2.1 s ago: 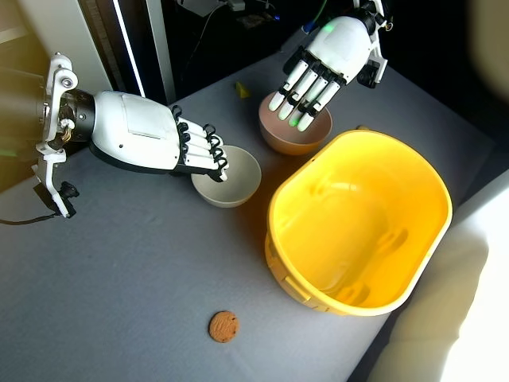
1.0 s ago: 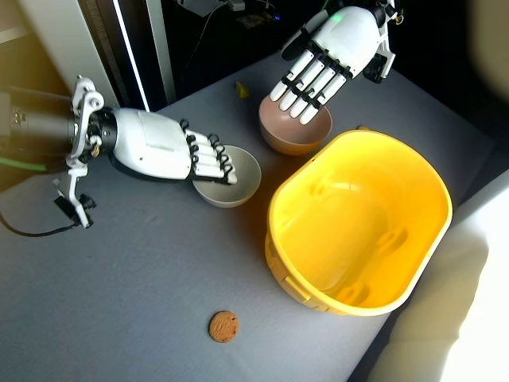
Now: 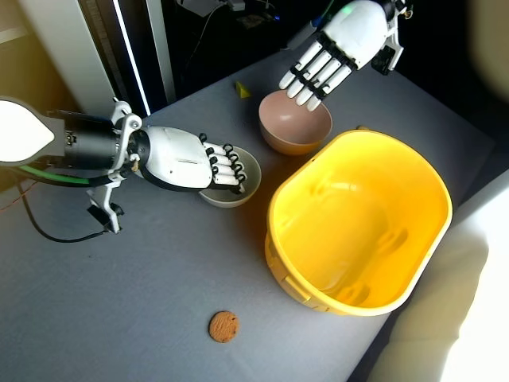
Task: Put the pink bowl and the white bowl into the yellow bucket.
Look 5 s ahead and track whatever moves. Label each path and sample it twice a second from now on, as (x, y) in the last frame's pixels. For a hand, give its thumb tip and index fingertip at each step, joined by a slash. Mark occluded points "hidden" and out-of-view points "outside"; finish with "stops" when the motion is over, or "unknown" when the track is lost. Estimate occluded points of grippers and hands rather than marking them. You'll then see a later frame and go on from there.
white bowl: (226, 177) (227, 177) (228, 177) (228, 178) (228, 178) (228, 178) (227, 180) (226, 183) (229, 180) (240, 160) (247, 145)
pink bowl: (295, 123) (295, 123) (295, 123) (295, 123) (295, 123) (295, 123) (296, 122) (298, 121) (298, 119) (297, 115) (302, 108)
left robot hand: (192, 167)/(235, 160) (194, 171)/(233, 163) (197, 174)/(232, 166) (199, 177)/(230, 168) (199, 178)/(225, 169) (199, 179)/(221, 170) (199, 180)/(218, 171) (200, 182)/(217, 173) (203, 178)/(219, 169) (210, 161)/(230, 148) (213, 150)/(236, 133)
right robot hand: (307, 63)/(283, 86) (304, 74)/(282, 97) (301, 84)/(280, 108) (300, 94)/(279, 118) (302, 97)/(281, 120) (305, 99)/(283, 123) (307, 100)/(286, 120) (309, 97)/(292, 111) (311, 91)/(295, 100) (315, 80)/(300, 89) (322, 70)/(308, 78)

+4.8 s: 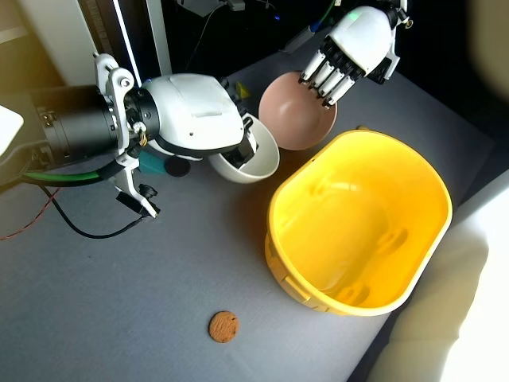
white bowl: (243, 149) (252, 139) (270, 138) (297, 145) (318, 165) (329, 205) (339, 238) (343, 245) (338, 254) (321, 257) (316, 254)
pink bowl: (297, 111) (308, 102) (325, 91) (342, 86) (361, 95) (382, 122) (398, 147) (397, 163) (386, 178) (367, 193) (364, 201)
left robot hand: (212, 152)/(233, 137) (216, 147)/(241, 127) (227, 149)/(258, 125) (251, 158)/(282, 129) (271, 175)/(301, 147) (283, 203)/(314, 185) (294, 226)/(325, 217) (299, 232)/(329, 222) (301, 234)/(340, 219) (301, 225)/(360, 211) (290, 176)/(359, 180)
right robot hand: (317, 75)/(303, 82) (328, 63)/(315, 71) (344, 49)/(332, 58) (361, 42)/(347, 50) (378, 46)/(363, 55) (395, 68)/(381, 79) (408, 89)/(395, 101) (406, 105)/(394, 120) (399, 116)/(392, 137) (366, 108)/(365, 138) (305, 66)/(297, 104)

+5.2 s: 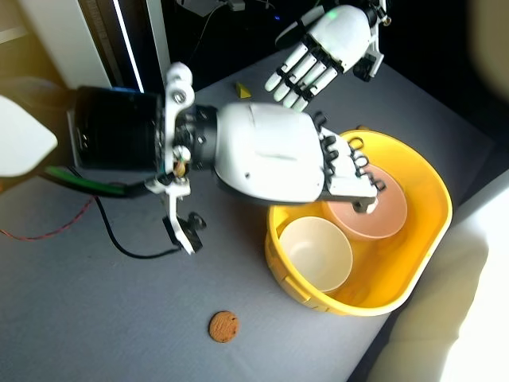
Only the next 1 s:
left robot hand: (283, 148)/(355, 159) (247, 124)/(322, 149) (237, 107)/(310, 155)
right robot hand: (279, 45)/(269, 88) (253, 21)/(247, 72) (251, 20)/(247, 75)

